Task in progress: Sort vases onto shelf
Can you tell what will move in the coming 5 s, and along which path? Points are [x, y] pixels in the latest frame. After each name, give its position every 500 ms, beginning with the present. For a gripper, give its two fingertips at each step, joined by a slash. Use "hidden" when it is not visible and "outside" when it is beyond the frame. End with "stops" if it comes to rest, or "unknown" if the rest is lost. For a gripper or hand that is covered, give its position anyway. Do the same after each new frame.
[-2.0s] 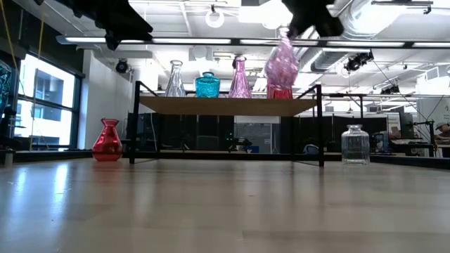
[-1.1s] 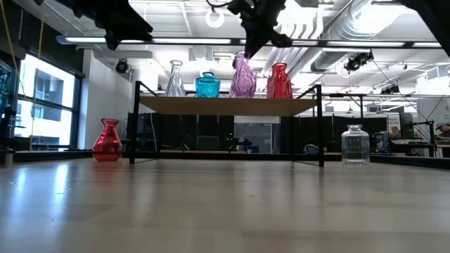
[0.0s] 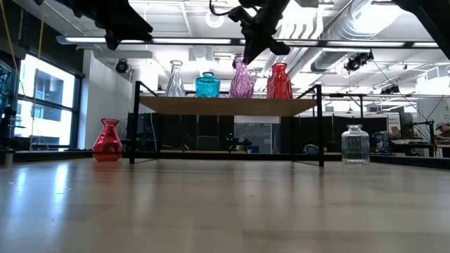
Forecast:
robot's left gripper: [153, 37]/[153, 31] [153, 37]/[153, 31] [153, 37]/[153, 31] [153, 37]/[153, 31] [153, 37]/[153, 31] [153, 37]/[153, 31] [153, 37]/[153, 31] [153, 37]/[153, 31] [153, 37]/[153, 31] [167, 11]/[167, 2] [163, 21]/[163, 8]
robot's right gripper: [246, 63]/[246, 63] [246, 64]/[249, 66] [244, 67]/[247, 69] [243, 67]/[246, 69] [244, 66]/[249, 69] [249, 54]/[255, 58] [268, 24]/[272, 29] [295, 12]/[298, 19] [311, 10]/[311, 20] stops

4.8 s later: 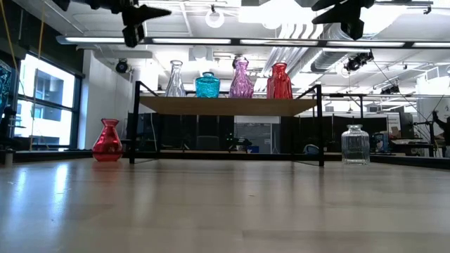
large teal glass vase: [3, 93] [3, 93] [3, 93] [3, 93] [3, 93] [3, 93] [3, 94] [5, 97] [7, 100] [13, 89] [44, 65]
robot's left gripper: [171, 11]/outside [137, 6]/outside [82, 16]/outside [23, 1]/outside outside outside outside outside outside outside [48, 23]/[45, 19]

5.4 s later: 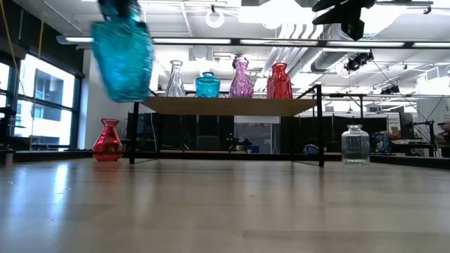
large teal glass vase: [123, 52] [166, 59] [196, 67] [203, 72] [204, 74] [204, 75] [205, 75] [210, 74] stops
robot's left gripper: [133, 26]/[132, 24] [176, 41]/[176, 39] [199, 45]/[199, 44] [202, 47]/[202, 46] [203, 53]/[203, 52] [205, 56]/[205, 55] [204, 58]/[204, 56] [209, 57]/[210, 55] [211, 57]/[211, 55] [216, 45]/[216, 43] [217, 39]/[217, 36]

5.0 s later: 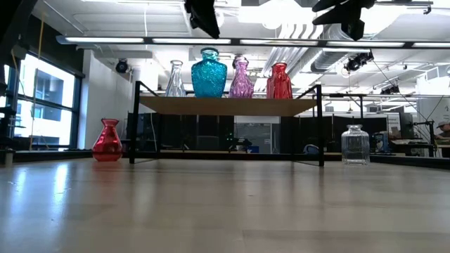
robot's left gripper: [217, 39]/[217, 36] [208, 55]/[209, 52] [209, 58]/[211, 55] [204, 60]/[205, 58] [199, 63]/[200, 61] [203, 61]/[204, 58] [229, 44]/[230, 41] [231, 52]/[232, 50] [224, 57]/[226, 56] [222, 59]/[224, 57] [224, 54]/[226, 52]

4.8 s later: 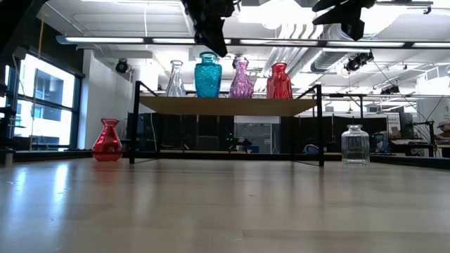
robot's left gripper: [224, 56]/[225, 54] [218, 38]/[220, 36] [168, 7]/[168, 2] outside outside outside outside outside outside outside outside

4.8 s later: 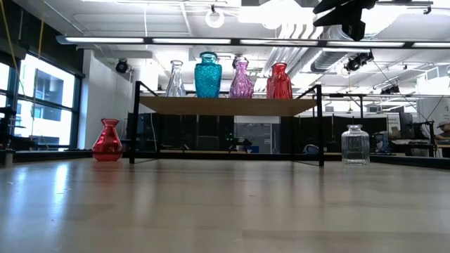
round clear glass vase: hidden [4, 44] [58, 53] [113, 62] [158, 71] [162, 76] [166, 81] stops
robot's left gripper: outside outside [112, 1]/[112, 1] [149, 36]/[148, 36] [158, 56]/[158, 56] [163, 63]/[163, 63] [167, 68]/[166, 67] [168, 69]/[167, 69] [170, 69]/[169, 69] [166, 56]/[165, 55] [164, 64]/[163, 63]

